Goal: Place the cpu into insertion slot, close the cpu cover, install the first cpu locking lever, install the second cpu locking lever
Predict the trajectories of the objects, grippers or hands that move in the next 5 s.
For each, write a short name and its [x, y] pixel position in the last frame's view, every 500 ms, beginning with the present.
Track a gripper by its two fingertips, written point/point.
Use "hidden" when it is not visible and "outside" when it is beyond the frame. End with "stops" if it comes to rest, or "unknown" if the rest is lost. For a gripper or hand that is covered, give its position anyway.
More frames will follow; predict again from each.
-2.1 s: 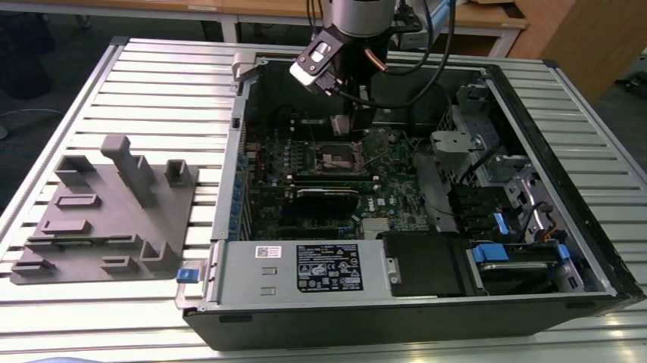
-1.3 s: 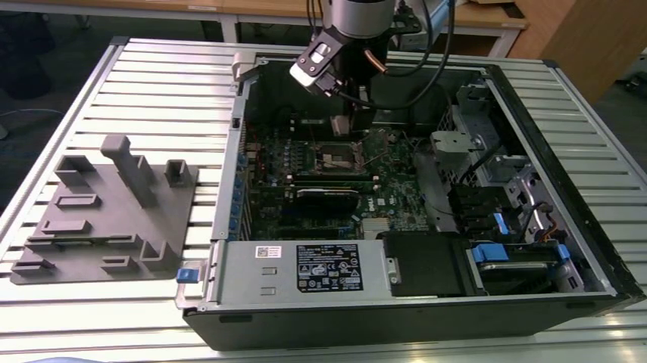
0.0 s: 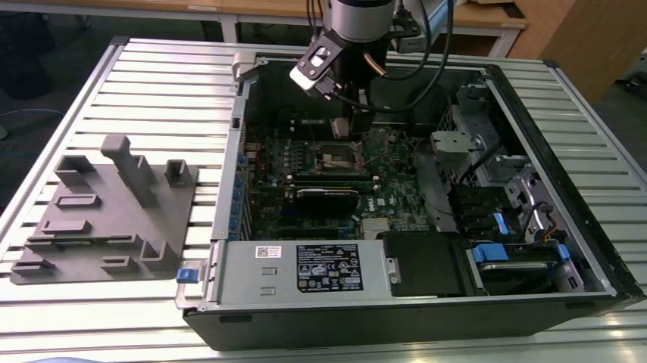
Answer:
cpu chip: [345, 127] [344, 128] [344, 129] [342, 132] [341, 134] [340, 136] [340, 139] [340, 143] [339, 147] stops
gripper: [355, 140]/[350, 120] [355, 141]/[350, 121] [353, 142]/[349, 123] [349, 144]/[345, 125] [348, 148]/[345, 129] [348, 150]/[345, 131] [347, 153]/[344, 134] [346, 156]/[343, 137] [344, 159]/[341, 141] stops

